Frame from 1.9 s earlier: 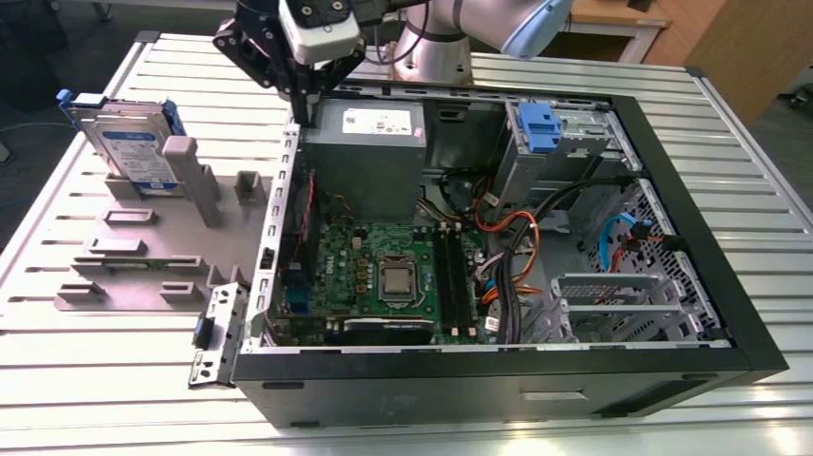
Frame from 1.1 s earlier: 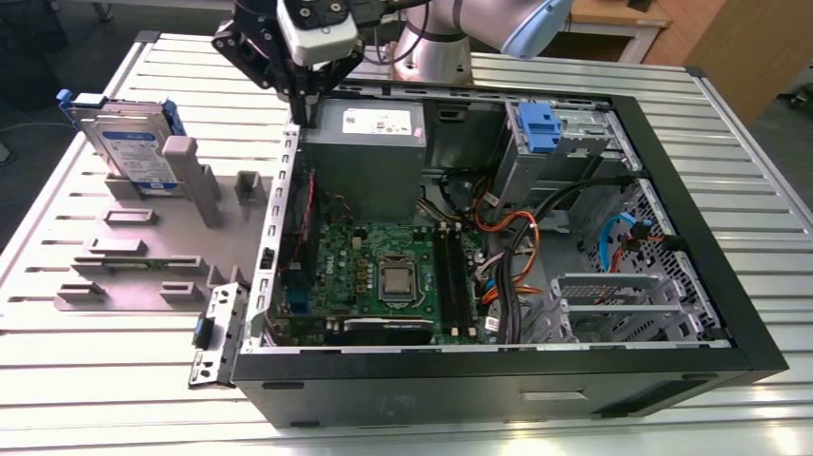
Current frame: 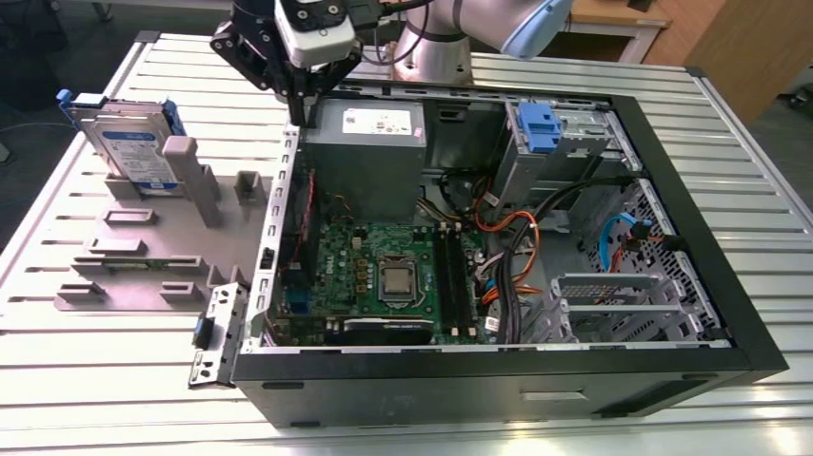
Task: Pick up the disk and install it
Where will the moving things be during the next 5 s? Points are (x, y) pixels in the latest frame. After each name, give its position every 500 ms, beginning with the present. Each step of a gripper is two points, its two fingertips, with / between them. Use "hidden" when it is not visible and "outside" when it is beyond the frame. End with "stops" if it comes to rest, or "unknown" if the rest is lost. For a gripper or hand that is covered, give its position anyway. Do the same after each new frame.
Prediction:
gripper: (302, 122)/(301, 122) (301, 122)/(301, 122) (300, 123)/(300, 123) (299, 123)/(299, 123) (299, 124)/(298, 124) (298, 124)/(297, 124) (297, 125)/(296, 125) (296, 125)/(295, 125) (294, 125)/(293, 125) (289, 126)/(289, 126) (285, 126)/(285, 126)

